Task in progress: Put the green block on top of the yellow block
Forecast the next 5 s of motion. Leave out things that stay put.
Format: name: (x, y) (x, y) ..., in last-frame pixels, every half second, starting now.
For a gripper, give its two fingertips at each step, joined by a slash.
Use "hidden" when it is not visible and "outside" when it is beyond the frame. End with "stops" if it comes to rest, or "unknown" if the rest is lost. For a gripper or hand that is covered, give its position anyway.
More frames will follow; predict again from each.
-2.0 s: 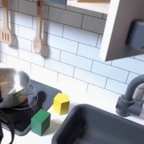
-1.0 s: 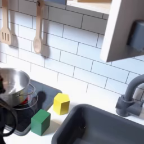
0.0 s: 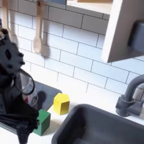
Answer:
gripper: outside/(27, 135) (6, 101)/(32, 106) (16, 80)/(33, 84) (25, 63)/(27, 64) (28, 45)/(28, 45) (28, 32)/(28, 32) (23, 20)/(23, 20) (20, 11)/(20, 11) (19, 3)/(19, 3) outside outside

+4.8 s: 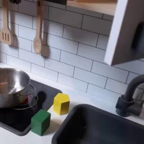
cabinet door: (128, 31) (128, 31) (129, 31) (129, 31) (129, 31) (130, 32) (130, 33) stops
gripper: outside outside outside outside outside (28, 6)/(28, 6) (30, 24)/(30, 24) (25, 42)/(25, 42) (10, 54)/(10, 54) outside outside

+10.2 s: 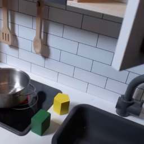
gripper: outside outside outside outside outside outside outside/(1, 137) outside/(7, 131) (4, 109)/(24, 122) (20, 108)/(40, 118) (19, 111)/(38, 120)

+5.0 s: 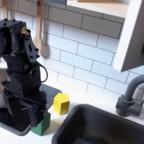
green block: (41, 122) (41, 122) (41, 122) (41, 122) (41, 122) (41, 122) (41, 122) (38, 122) (35, 125) (35, 122) (34, 109)
gripper: (19, 111)/(38, 120) (19, 114)/(37, 125) (23, 115)/(40, 127) (23, 115)/(40, 127) (23, 115)/(40, 126) (32, 114)/(49, 125) (34, 117)/(52, 125) (32, 119)/(43, 124) (32, 122)/(41, 127) (31, 115)/(40, 119) (35, 107)/(44, 111)

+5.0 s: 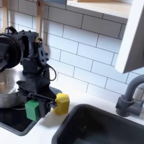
green block: (34, 109) (40, 101) (48, 94) (55, 95) (57, 94) (59, 89) (65, 88) (64, 90) (65, 89) (59, 97) (45, 118)
yellow block: (61, 104) (61, 104) (62, 103) (63, 103) (65, 101) (66, 100) (66, 100) (66, 100) (68, 99) stops
gripper: (35, 107)/(44, 111) (43, 97)/(52, 100) (53, 92)/(61, 95) (57, 94)/(65, 97) (58, 92)/(66, 95) (60, 86)/(69, 89) (66, 85)/(74, 88) (65, 87)/(73, 90) (65, 86)/(74, 89) (61, 85)/(75, 90) (60, 84)/(75, 90)

